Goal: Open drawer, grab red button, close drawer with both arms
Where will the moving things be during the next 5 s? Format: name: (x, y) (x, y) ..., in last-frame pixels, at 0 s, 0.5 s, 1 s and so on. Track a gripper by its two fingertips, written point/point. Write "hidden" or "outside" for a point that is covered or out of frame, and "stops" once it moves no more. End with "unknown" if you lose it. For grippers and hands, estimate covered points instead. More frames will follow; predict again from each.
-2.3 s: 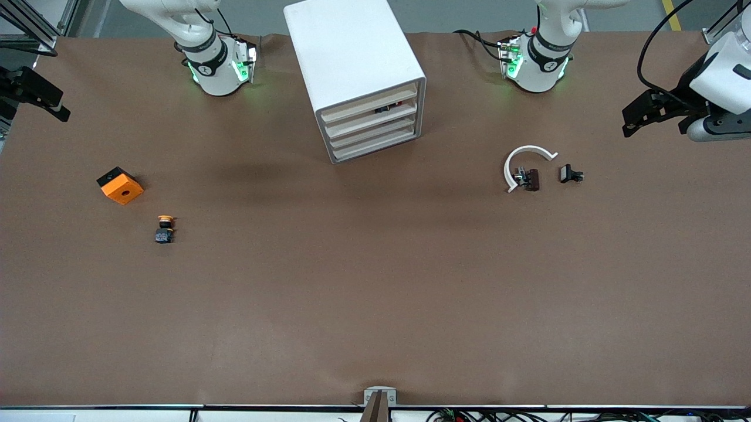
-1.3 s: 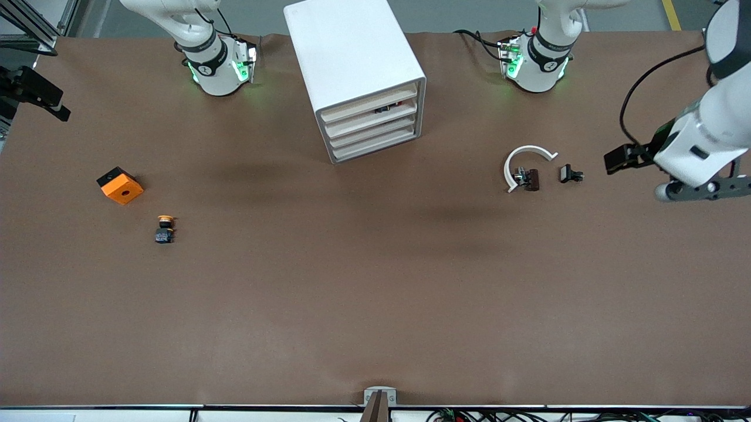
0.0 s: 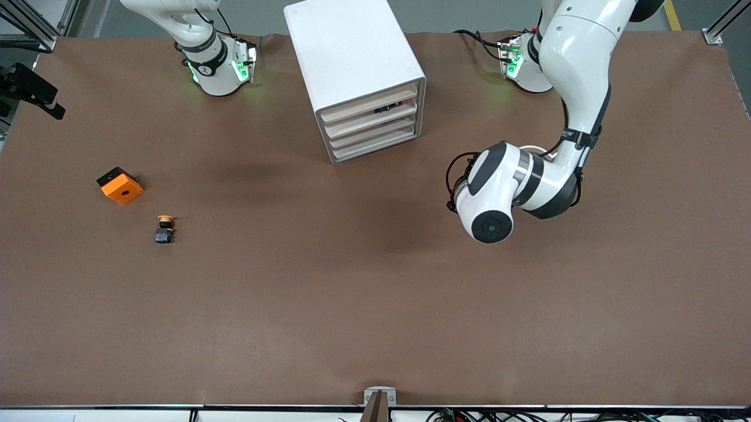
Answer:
white drawer: (363, 93) (363, 93) (363, 93) (363, 93) (363, 93) (363, 93) (363, 94) (364, 97) (366, 100) (370, 111) (377, 128)
red button with black base: (387, 107) (387, 107) (387, 107) (387, 107) (387, 107) (387, 107) (388, 107) (389, 109) (390, 110) (395, 119) (402, 134)
robot's left gripper: (454, 188)/(469, 159) (437, 181)/(445, 152) (421, 175)/(421, 148) (393, 164)/(392, 138) (377, 154)/(377, 130) (367, 143)/(367, 123) (361, 134)/(361, 121) (359, 129)/(359, 121) (361, 128)/(360, 125) (367, 140)/(367, 137) (376, 159)/(376, 155)
robot's right gripper: (10, 113)/(62, 116) (10, 115)/(61, 118) (36, 134)/(83, 137) (79, 166)/(119, 174) (136, 159)/(171, 175) (187, 144)/(220, 165) (229, 132)/(257, 157) (249, 131)/(276, 158) (269, 129)/(294, 158) (279, 126)/(302, 156) (294, 124)/(317, 155)

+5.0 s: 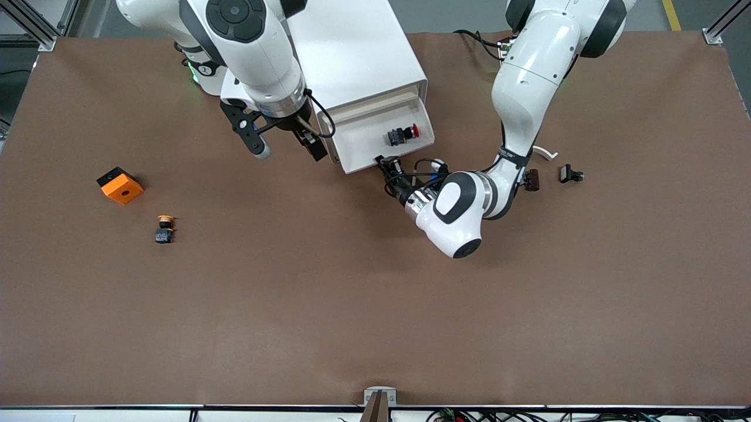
red button with black base: (402, 135) (404, 140) (406, 144) (406, 144) (406, 144) (406, 144) (406, 144) (406, 144) (406, 144) (395, 147) (384, 149)
robot's left gripper: (377, 160)/(376, 157) (384, 187)/(381, 169) (398, 214)/(396, 183) (444, 223)/(453, 187) (490, 226)/(513, 194) (539, 216)/(575, 191) (594, 189)/(639, 172) (609, 160)/(658, 149) (611, 156)/(661, 146) (610, 151)/(659, 142) (601, 145)/(648, 137)
robot's right gripper: (295, 124)/(318, 155) (312, 122)/(333, 154) (331, 122)/(350, 154) (362, 132)/(378, 162) (379, 135)/(394, 163) (382, 140)/(397, 168) (386, 139)/(400, 166) (392, 137)/(405, 161) (396, 141)/(406, 160) (401, 144)/(408, 156) (398, 142)/(407, 153)

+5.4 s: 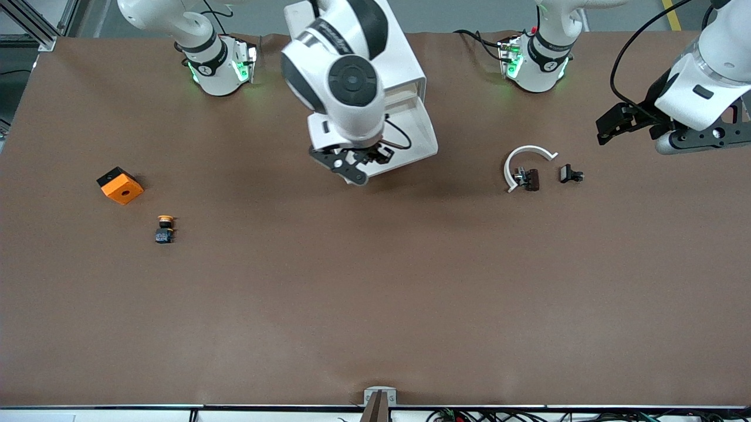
white drawer: (381, 138) (381, 138) (381, 138) (381, 138) (381, 138) (381, 138) (381, 138) (381, 138) (381, 138) (377, 128) (368, 106)
red button with black base: (375, 151) (328, 168) (280, 186) (236, 202) (212, 211) (202, 217) (200, 221) (203, 222) (207, 224) stops
robot's left gripper: (601, 140)/(648, 134) (600, 140)/(648, 134) (602, 133)/(650, 129) (607, 131)/(655, 127) (610, 131)/(658, 127) (596, 153)/(643, 150) (496, 195)/(536, 194) (424, 196)/(459, 194) (397, 193)/(429, 187) (372, 172)/(403, 165) (356, 155)/(386, 146)
robot's right gripper: (356, 149)/(370, 157) (283, 170)/(301, 174) (244, 195)/(260, 197) (228, 209)/(244, 210) (205, 218)/(219, 219) (185, 227)/(199, 228) (193, 228)/(206, 228) (197, 228)/(210, 229) (199, 230)/(212, 231) (202, 231)/(215, 232) (196, 230)/(225, 231)

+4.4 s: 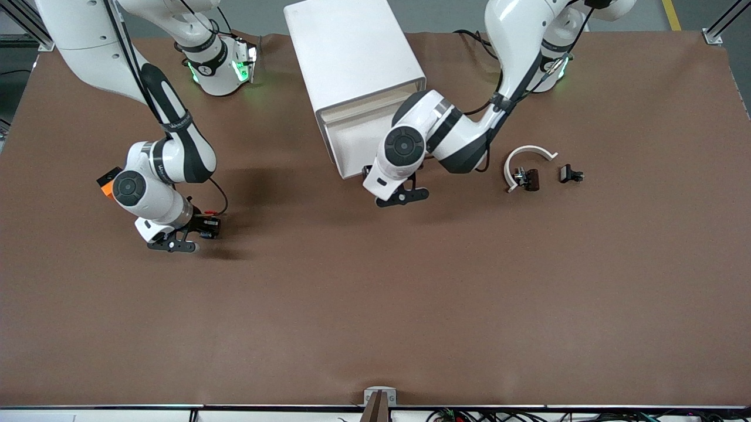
white drawer: (378, 131) (369, 108) (366, 100) (363, 94) stops
robot's left gripper: (374, 174)/(405, 167) (358, 157)/(388, 148) (347, 141)/(377, 131) (347, 144)/(374, 128) (391, 203)/(418, 182) (468, 231)/(501, 212) (530, 213)/(570, 199) (581, 182)/(629, 175) (612, 148)/(660, 142) (611, 134)/(660, 130) (620, 130)/(669, 127)
robot's right gripper: (202, 231)/(215, 232) (196, 229)/(225, 231) (187, 228)/(218, 229) (164, 212)/(198, 213) (125, 184)/(164, 185) (66, 158)/(110, 159) (35, 155)/(83, 157) (30, 152)/(79, 155) (33, 135)/(82, 139) (28, 132)/(77, 136) (26, 123)/(75, 127)

